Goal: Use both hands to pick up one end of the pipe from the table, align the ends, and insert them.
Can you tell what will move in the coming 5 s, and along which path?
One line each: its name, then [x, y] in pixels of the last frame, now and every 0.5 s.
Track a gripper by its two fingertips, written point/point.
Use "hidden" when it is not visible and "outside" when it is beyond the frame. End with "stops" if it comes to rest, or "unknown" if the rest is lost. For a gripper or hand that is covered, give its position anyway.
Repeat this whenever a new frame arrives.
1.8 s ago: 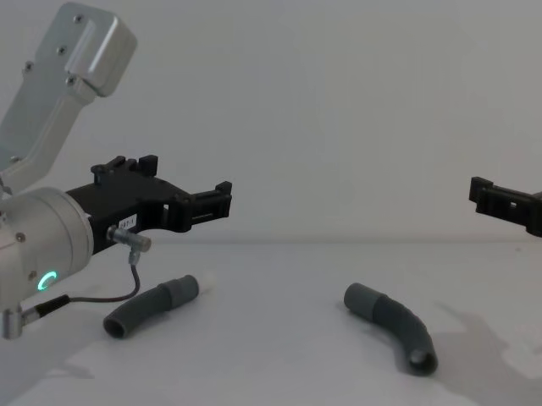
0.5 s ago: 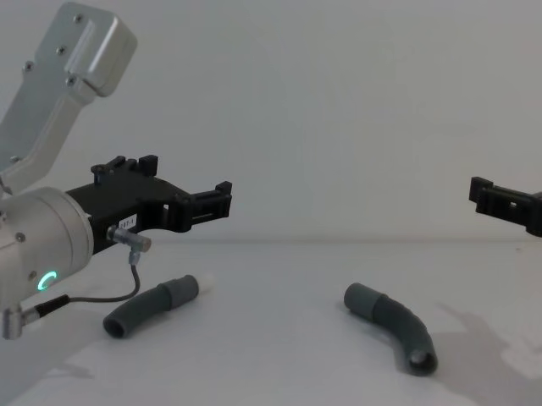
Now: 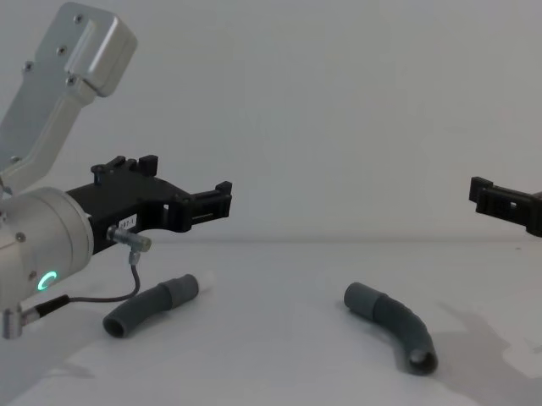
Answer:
left gripper: [225, 198]/[150, 167] [218, 215]/[147, 180] [212, 236]/[145, 205] [207, 256]/[144, 230] [194, 271]/[135, 246] [183, 283]/[128, 258] [181, 293]/[130, 266] [185, 302]/[136, 276] [187, 311]/[140, 287] [184, 314]/[141, 293] [182, 315]/[143, 296]

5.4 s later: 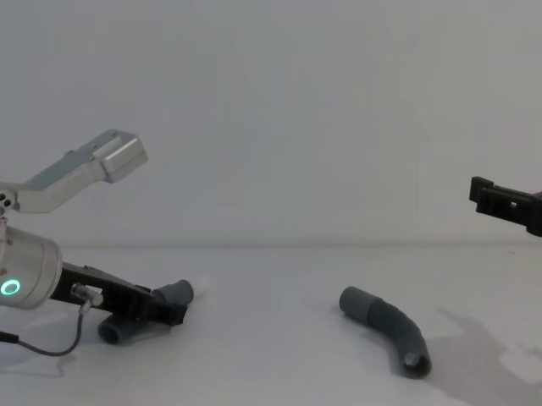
left gripper: [180, 315]/[145, 298] [177, 314]/[148, 300] [174, 313]/[151, 301] stops
right gripper: [477, 190]/[540, 173] [473, 194]/[540, 177] [462, 203]/[540, 187] [429, 232]/[500, 207] [415, 248]/[482, 222] [406, 261]/[469, 237] [396, 275]/[456, 251] [384, 287]/[439, 265] [370, 301]/[420, 279] [358, 315]/[403, 294] [352, 327]/[396, 305]

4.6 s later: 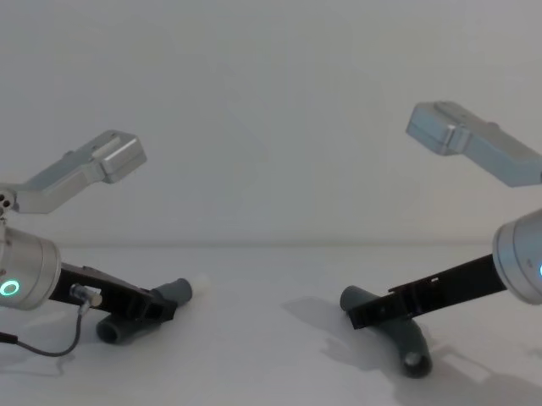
gray hose with white connector: [150, 307] [150, 307] [150, 307] [150, 307] [150, 307] [150, 306] [150, 274] [162, 225] [179, 192] [188, 189] [197, 199]
gray hose with wide socket: [390, 325] [390, 325] [390, 325] [381, 326] [376, 329] [378, 326] [381, 298] [387, 257] [394, 238] [404, 261] [415, 276]
left gripper: [170, 310]/[155, 302] [170, 310]/[155, 302] [170, 310]/[155, 302] [170, 310]/[155, 302] [170, 310]/[155, 302] [170, 309]/[155, 300] [171, 279]/[156, 268] [183, 232]/[168, 218] [198, 202]/[183, 184] [201, 202]/[190, 180] [201, 215]/[197, 189]
right gripper: [356, 318]/[400, 297] [351, 329]/[396, 307] [349, 335]/[392, 312] [358, 336]/[385, 317] [368, 334]/[379, 320] [370, 330]/[379, 317] [373, 302]/[384, 291] [379, 263]/[396, 251] [385, 246]/[406, 230] [397, 271]/[412, 248] [410, 288]/[421, 261]

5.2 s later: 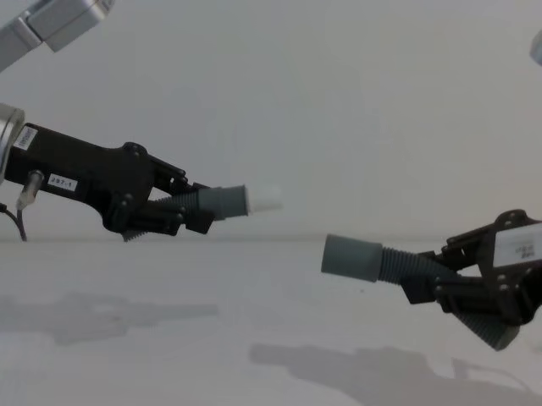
gray hose with white connector: [202, 206] [211, 221] [221, 229] [229, 230] [234, 230] [237, 231] [238, 230] [240, 230] [242, 229] [245, 227] [247, 226]
gray hose with wide socket: [419, 278] [424, 266] [426, 260] [428, 259] [427, 259] [426, 259] [423, 261] [418, 258] [416, 256] [413, 255] [411, 253]
left gripper: [202, 222]/[202, 195] [212, 238]/[216, 208] [222, 245]/[228, 214] [228, 247]/[235, 216] [233, 246]/[240, 215] [237, 248]/[243, 216] [238, 247]/[244, 215] [239, 247]/[245, 215] [242, 246]/[248, 213] [244, 245]/[250, 212] [247, 244]/[253, 211]
right gripper: [414, 290]/[424, 262] [420, 277]/[432, 251] [423, 271]/[435, 245] [424, 270]/[436, 244] [423, 270]/[435, 244] [421, 270]/[433, 244] [418, 272]/[429, 245] [413, 268]/[425, 242] [411, 267]/[423, 241] [409, 266]/[421, 240] [407, 265]/[419, 239]

